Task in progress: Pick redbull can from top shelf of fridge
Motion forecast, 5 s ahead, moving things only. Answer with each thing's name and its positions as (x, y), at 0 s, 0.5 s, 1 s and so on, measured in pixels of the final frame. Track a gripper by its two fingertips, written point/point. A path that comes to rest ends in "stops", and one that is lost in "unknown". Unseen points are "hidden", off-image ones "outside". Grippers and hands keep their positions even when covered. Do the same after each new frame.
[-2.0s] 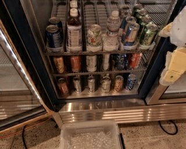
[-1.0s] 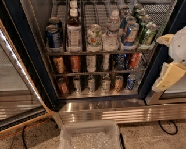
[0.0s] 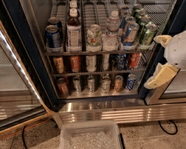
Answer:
robot gripper with yellow fingers: (146, 86)/(155, 39) (138, 79)/(157, 43) (130, 72)/(160, 47) (128, 69)/(161, 45) (127, 65)/(162, 42) (130, 61)/(154, 45) (134, 58)/(147, 49) (129, 57)/(151, 43) (128, 53)/(151, 39) (127, 50)/(149, 37) (125, 47)/(144, 36)

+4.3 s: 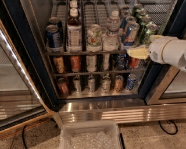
robot gripper with yellow fingers: (127, 51)/(150, 37) (125, 48)/(146, 36) (124, 45)/(142, 35) (123, 42)/(139, 33) (123, 40)/(140, 31) (123, 40)/(140, 32) (123, 40)/(140, 32) (123, 39)/(139, 33) (122, 39)/(138, 33) stops

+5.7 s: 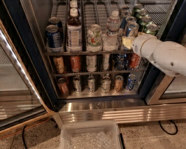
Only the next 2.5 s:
blue and silver Red Bull can: (130, 35) (133, 30) (137, 25) (143, 19) (148, 21) (149, 24)
blue and silver Red Bull can: (127, 30) (127, 30) (127, 31) (128, 32) (129, 34) (130, 35)
blue and silver Red Bull can: (123, 24) (123, 24) (123, 24) (124, 26) (125, 28) (125, 29)
blue and silver Red Bull can: (122, 18) (122, 18) (122, 18) (123, 20) (123, 22) (124, 24)
robot gripper with yellow fingers: (122, 38)/(137, 33) (125, 32)/(141, 28) (127, 26)/(144, 23) (133, 20)/(151, 16) (137, 23)/(154, 16) (137, 26)/(155, 18)

